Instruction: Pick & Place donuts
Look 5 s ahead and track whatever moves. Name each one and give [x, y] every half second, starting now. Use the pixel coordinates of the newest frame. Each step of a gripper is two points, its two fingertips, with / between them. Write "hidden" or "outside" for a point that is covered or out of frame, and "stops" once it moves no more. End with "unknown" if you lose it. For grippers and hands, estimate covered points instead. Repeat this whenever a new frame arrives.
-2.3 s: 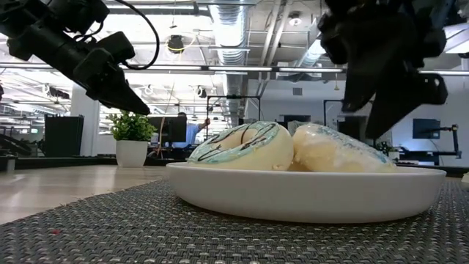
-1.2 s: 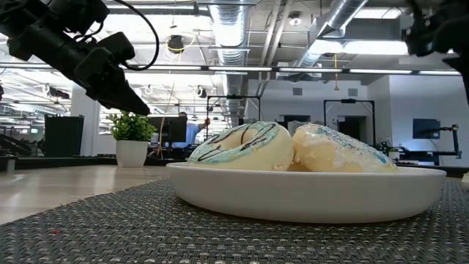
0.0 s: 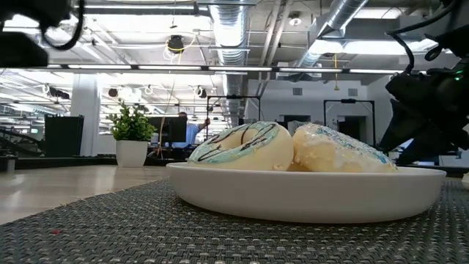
blue frosted donut: hidden hidden hidden hidden hidden [1, 83] [101, 90] [226, 99] [326, 101] [326, 76] [314, 58]
white plate: [306, 192] [306, 192] [306, 192] [306, 192] [306, 192] [306, 192] [305, 192] [304, 192] [298, 193] [280, 194] [280, 194]
mint donut with chocolate drizzle: [242, 150] [242, 150] [242, 150] [242, 150] [242, 150] [242, 150] [241, 151] [239, 151] [234, 151] [215, 150] [215, 150]
white donut with blue sprinkles: [343, 154] [343, 154] [343, 154] [343, 154] [343, 154] [343, 154] [342, 154] [341, 155] [337, 155] [324, 154] [324, 154]
robot's left gripper: outside outside outside outside outside outside outside [301, 15]/[301, 9] [314, 107]/[317, 112] [321, 64]/[327, 67] [300, 60]/[308, 60]

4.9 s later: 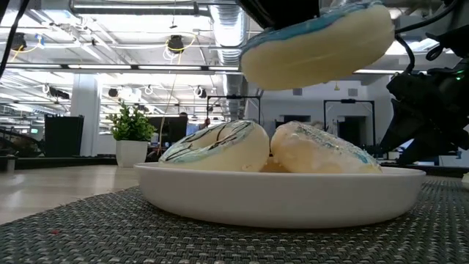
blue frosted donut: [317, 47] [300, 103] [305, 114] [309, 124] [314, 134] [300, 139] stops
white plate: [280, 194] [280, 194] [275, 194] [271, 194] [266, 194] [262, 193] stops
mint donut with chocolate drizzle: [215, 150] [215, 150] [212, 151] [208, 151] [204, 151] stops
white donut with blue sprinkles: [324, 154] [324, 154] [319, 154] [315, 154] [311, 154] hidden hidden hidden hidden hidden hidden
robot's left gripper: [303, 53]/[311, 53] [287, 96]/[295, 100] [289, 130]/[299, 138] [288, 123]/[307, 136] [273, 102]/[288, 111] [263, 95]/[273, 102] [259, 96]/[266, 104] [260, 58]/[266, 52] [211, 5]/[205, 4] [159, 58]/[153, 59] [139, 92]/[135, 87]

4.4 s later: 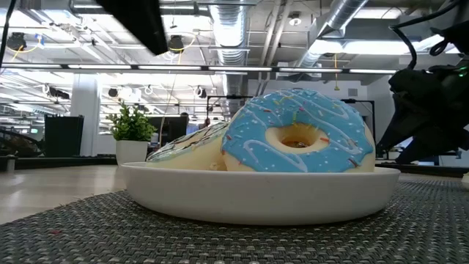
robot's left gripper: [168, 51]/[162, 53] [140, 88]/[136, 83] [145, 109]/[143, 105] [154, 102]/[153, 98] stops
robot's right gripper: [380, 149]/[398, 162] [377, 146]/[394, 161] [385, 122]/[404, 137] [464, 156]/outside outside outside outside outside outside [401, 145]/[419, 153] [268, 100]/[282, 108]

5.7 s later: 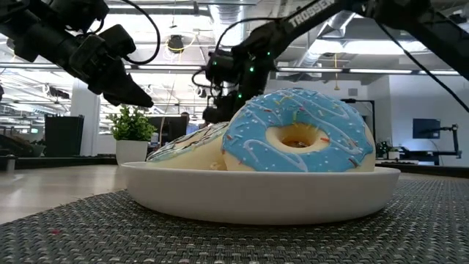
robot's left gripper: [153, 104]/[151, 100] [153, 104]/[151, 100] [153, 104]/[151, 100] [153, 105]/[152, 100] [155, 92]/[154, 91] [129, 70]/[129, 70] [111, 42]/[111, 42] [109, 55]/[109, 55] stops
robot's right gripper: [228, 153]/[241, 153] [229, 156]/[244, 155] [230, 153]/[245, 151] [263, 121]/[274, 118] [336, 131]/[340, 133] [358, 158]/[359, 157] [349, 150]/[349, 150] [341, 134]/[341, 134] [350, 131]/[350, 131] [365, 114]/[365, 114] [374, 63]/[374, 63]

